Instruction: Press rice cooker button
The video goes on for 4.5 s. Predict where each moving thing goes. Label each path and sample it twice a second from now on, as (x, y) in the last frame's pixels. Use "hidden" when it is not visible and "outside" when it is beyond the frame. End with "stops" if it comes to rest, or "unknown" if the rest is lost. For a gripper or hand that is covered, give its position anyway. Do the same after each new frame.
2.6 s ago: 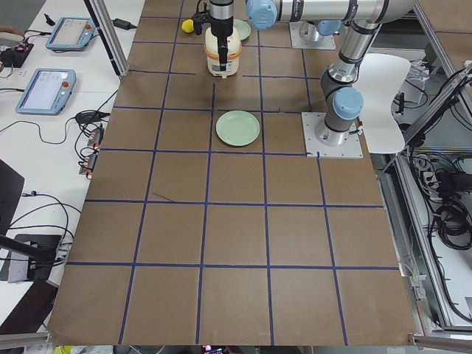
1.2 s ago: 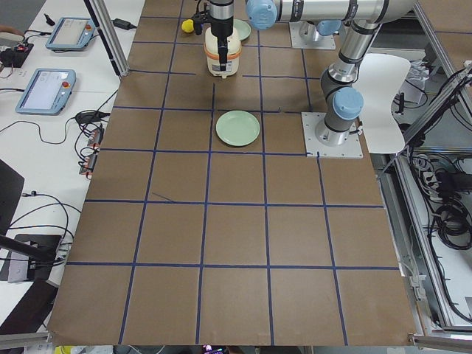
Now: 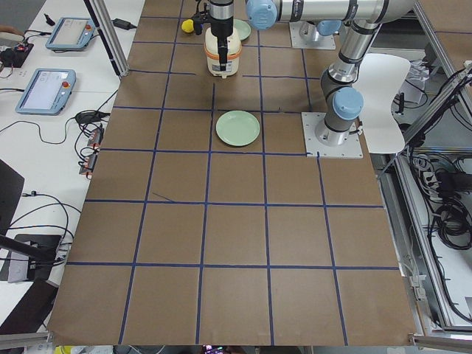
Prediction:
white rice cooker lid: (223, 39) (223, 39) (223, 38) (223, 34) (223, 30) stops

